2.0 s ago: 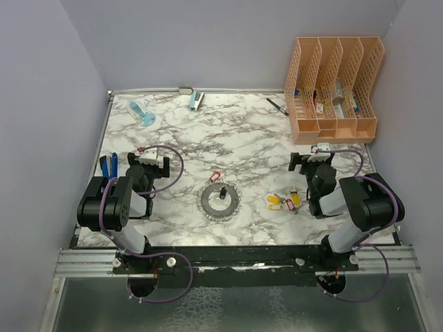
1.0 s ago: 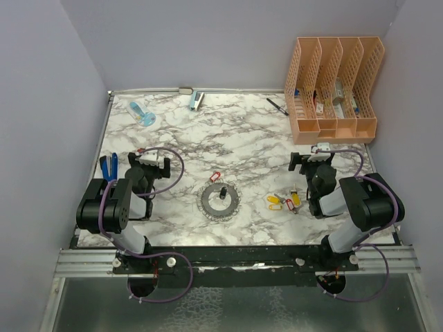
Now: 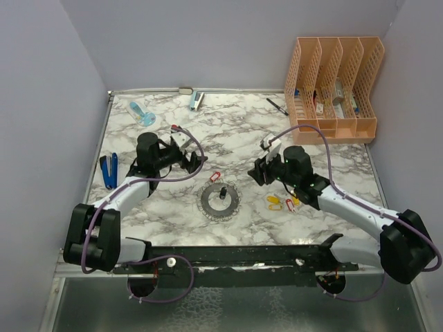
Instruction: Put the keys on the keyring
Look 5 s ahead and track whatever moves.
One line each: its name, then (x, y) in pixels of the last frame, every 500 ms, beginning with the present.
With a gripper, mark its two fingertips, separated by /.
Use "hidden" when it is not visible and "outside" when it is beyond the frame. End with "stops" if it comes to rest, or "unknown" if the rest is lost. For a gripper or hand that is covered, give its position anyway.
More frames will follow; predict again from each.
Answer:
robot's left gripper: (194, 140)/(207, 157) (195, 150)/(206, 166) (195, 155)/(205, 170) (196, 157)/(205, 173) (196, 158)/(205, 174) (196, 159)/(205, 175) stops
robot's right gripper: (249, 171)/(257, 165) (242, 199)/(249, 192) (232, 206)/(237, 200) (230, 208)/(236, 203) (233, 210)/(237, 207) (236, 210)/(239, 208) (244, 193)/(250, 191) (235, 202)/(239, 199) (232, 206)/(236, 202) (231, 202)/(237, 199) (236, 204)/(241, 200)

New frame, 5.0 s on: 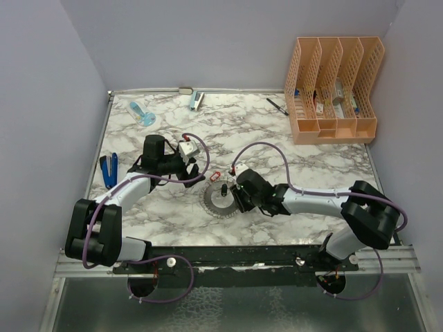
robot's left gripper: (197, 162)/(205, 177) (198, 162)/(206, 178) (199, 165)/(206, 181) (200, 166)/(206, 182) (197, 173)/(202, 188) (203, 175)/(205, 191) (204, 172)/(206, 185) (201, 165)/(203, 178) (202, 172)/(202, 186) (208, 176)/(208, 189) (209, 180)/(208, 193)
robot's right gripper: (236, 204)/(241, 200) (236, 201)/(241, 198) (235, 206)/(240, 203) (236, 206)/(239, 203) (239, 203)/(243, 200) (241, 198)/(245, 195) stops

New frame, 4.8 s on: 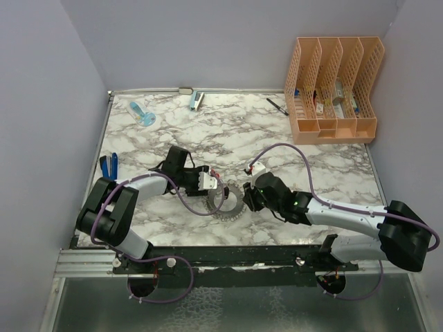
robot's left gripper: (209, 179)/(208, 192) (210, 183)/(209, 195) (213, 190)/(211, 199) (201, 167)/(201, 178) (178, 160)/(182, 171) stops
robot's right gripper: (243, 199)/(247, 196) (243, 199)/(247, 196) (243, 198)/(247, 195) (234, 194)/(238, 190) (199, 186)/(206, 180) (198, 193)/(205, 188) (202, 197)/(208, 193) (203, 195)/(209, 191) (204, 193)/(211, 188) (203, 190)/(211, 184) (206, 188)/(211, 185)

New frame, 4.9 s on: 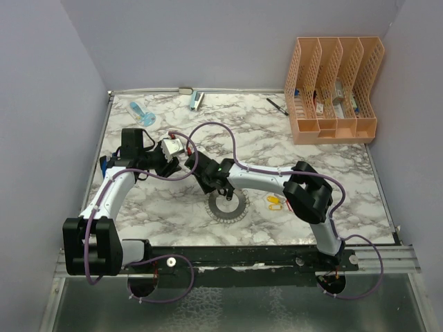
metal disc with keyrings: (227, 204) (227, 204) (228, 204) (230, 204) (231, 203) (229, 203) (221, 210) (216, 211) (217, 210) (223, 205) (227, 203)
red key tag: hidden hidden hidden hidden hidden (212, 190) (214, 197) hidden hidden (206, 199) (207, 198)
robot's left gripper: (177, 158)/(181, 168) (177, 158)/(181, 168) (177, 158)/(182, 168) (178, 158)/(182, 168) (180, 155)/(184, 165) (191, 155)/(192, 170) (208, 172)/(203, 193) (213, 182)/(208, 199) (216, 190)/(212, 200) (215, 196)/(214, 198) (215, 198)/(215, 198)
robot's right gripper: (205, 188)/(210, 184) (207, 190)/(212, 186) (209, 189)/(211, 188) (210, 191)/(213, 188) (213, 191)/(214, 190) (216, 186)/(216, 186) (215, 196)/(215, 195) stops

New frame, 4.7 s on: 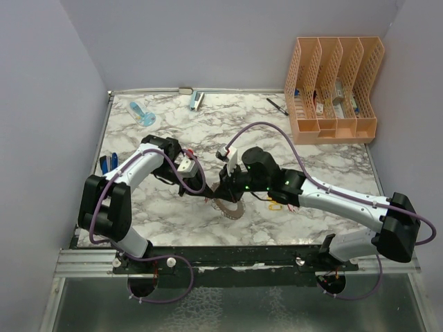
metal disc with keyrings: (228, 201) (227, 204) (227, 207) (214, 210) (218, 210) (221, 210) (224, 210) (223, 210) (218, 218) (215, 222) (214, 223)
red key tag: (206, 199) (208, 197) (210, 195) (209, 193) (211, 193) (212, 192) (210, 196) (208, 198) (199, 207) (197, 211) hidden
black key tag: hidden hidden hidden hidden hidden hidden hidden hidden (215, 194) (215, 204) hidden
robot's left gripper: (215, 197)/(215, 197) (217, 198)/(216, 199) (221, 188)/(213, 203) (220, 186)/(213, 202) (220, 186)/(213, 199) (221, 188)/(215, 200) (220, 193)/(218, 197) (219, 196)/(219, 197) (221, 194)/(218, 200) (205, 176)/(204, 180) (134, 140)/(145, 155)
robot's right gripper: (212, 195)/(213, 195) (215, 197)/(215, 196) (216, 192)/(217, 191) (216, 192)/(216, 191) (216, 193)/(217, 193) (216, 193)/(216, 192) (216, 194)/(216, 193) (216, 194)/(217, 194) (217, 193)/(217, 192) (220, 196)/(225, 187) (202, 216)/(206, 205)

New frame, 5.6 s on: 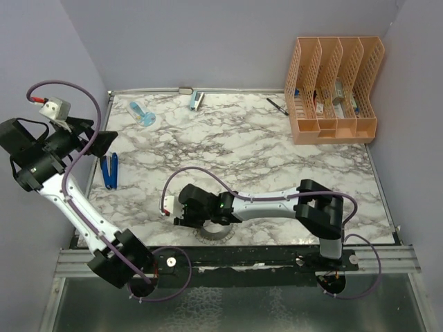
metal disc with keyrings: (214, 223) (214, 223) (214, 223) (215, 223) (215, 222) (211, 218) (202, 213) (218, 202) (222, 188) (214, 186) (213, 189)
red key tag: hidden hidden hidden hidden hidden hidden (194, 196) (213, 184) hidden hidden hidden
robot's left gripper: (93, 120)/(115, 131) (79, 106)/(103, 109) (77, 102)/(101, 105) (79, 104)/(102, 107) (82, 103)/(104, 108) (96, 106)/(118, 119) (130, 119)/(145, 135) (177, 127)/(183, 147) (207, 133)/(212, 152) (213, 151)/(213, 170) (224, 163)/(220, 185)
robot's right gripper: (185, 224)/(186, 215) (188, 222)/(189, 215) (190, 223)/(190, 215) (191, 222)/(192, 214) (192, 214)/(192, 213) (192, 204)/(193, 203) (201, 194)/(201, 193) (214, 181)/(215, 180) (218, 172)/(219, 171) stops

